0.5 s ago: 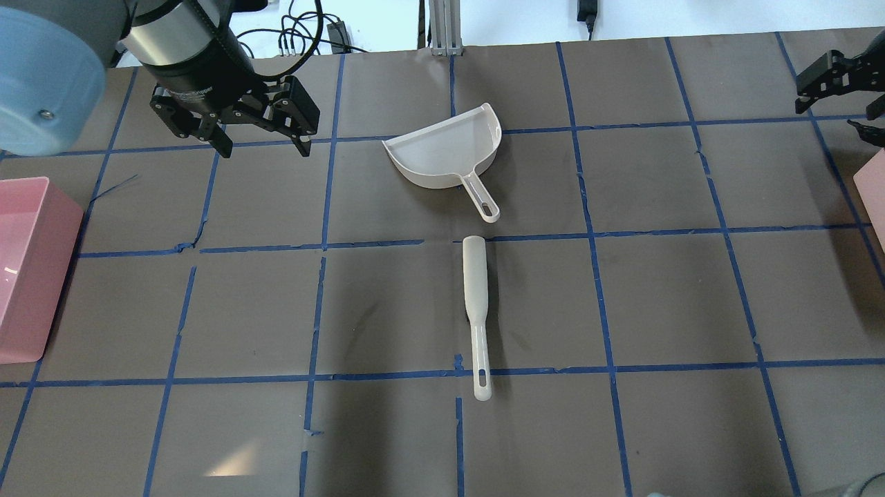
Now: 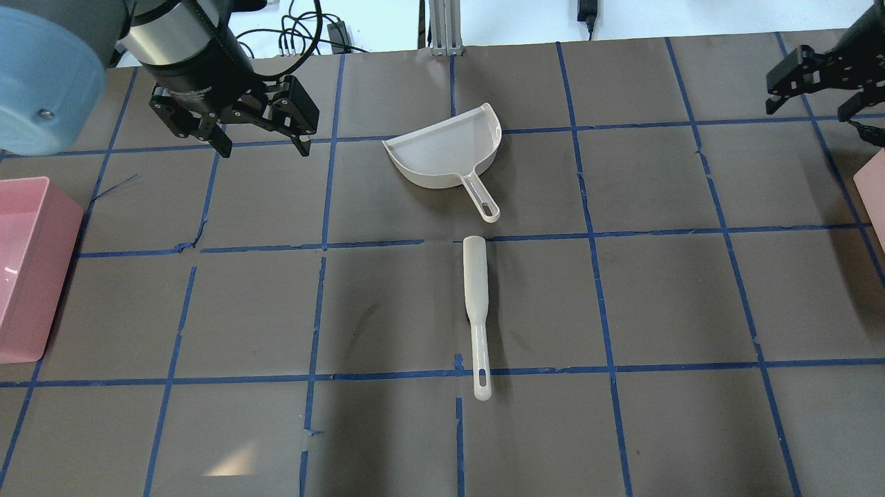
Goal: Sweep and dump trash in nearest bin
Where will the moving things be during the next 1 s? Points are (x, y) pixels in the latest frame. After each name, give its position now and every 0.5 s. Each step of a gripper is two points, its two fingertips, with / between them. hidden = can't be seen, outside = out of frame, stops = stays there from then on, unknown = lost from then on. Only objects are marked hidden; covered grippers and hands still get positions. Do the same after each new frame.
robot's right gripper: (743, 105)/(812, 113) (658, 120)/(732, 131) (636, 134)/(712, 147)

